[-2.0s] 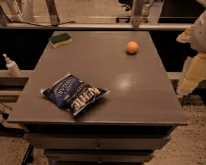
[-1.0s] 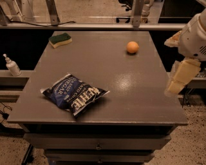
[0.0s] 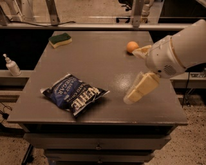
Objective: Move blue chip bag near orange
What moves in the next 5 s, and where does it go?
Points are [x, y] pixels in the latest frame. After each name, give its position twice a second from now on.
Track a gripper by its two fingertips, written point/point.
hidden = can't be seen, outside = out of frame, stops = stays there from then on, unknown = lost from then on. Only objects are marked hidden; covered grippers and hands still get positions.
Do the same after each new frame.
blue chip bag: [73, 94] [73, 94] [73, 94] [73, 94] [73, 94] [73, 93] [70, 90] [69, 90] [68, 90] [82, 84] [93, 81]
robot gripper: [127, 101]/[133, 53] [113, 109]/[124, 61] [104, 112]/[118, 64] [93, 111]/[109, 64] [84, 113]/[100, 68] [79, 114]/[91, 74] [76, 106]/[83, 83] [77, 102]/[83, 87] [79, 100]/[82, 89] [92, 94]/[96, 83] [102, 90]/[107, 79]

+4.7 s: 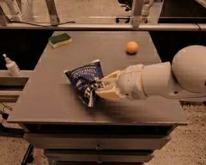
blue chip bag: [87, 82] [96, 80] [106, 79] [129, 77] [149, 74] [164, 72] [175, 70] [179, 66] [177, 60] [169, 57] [163, 56]
robot gripper: [96, 92]/[100, 81] [105, 89]/[110, 78] [114, 87]/[119, 76] [136, 85]/[142, 75] [155, 83]/[161, 74] [167, 80]/[174, 72] [176, 77]/[183, 70] [181, 72]/[187, 66] [179, 65]/[185, 60] [170, 62]/[176, 56] [163, 59]/[169, 54]

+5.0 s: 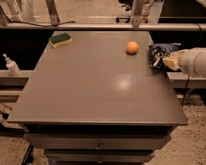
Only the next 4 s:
blue chip bag: [163, 56] [159, 54] [155, 52] [152, 51] [150, 51] [148, 51] stops
orange: [132, 47] [132, 47] [132, 47] [132, 47] [130, 45] [129, 44] stops
robot gripper: [163, 59]/[169, 54] [159, 58]/[165, 53] [155, 57]/[161, 52] [151, 57]/[158, 51] [147, 58]/[156, 51] [143, 60]/[155, 51] [140, 64]/[161, 47] [139, 67]/[170, 40] [144, 66]/[176, 33]

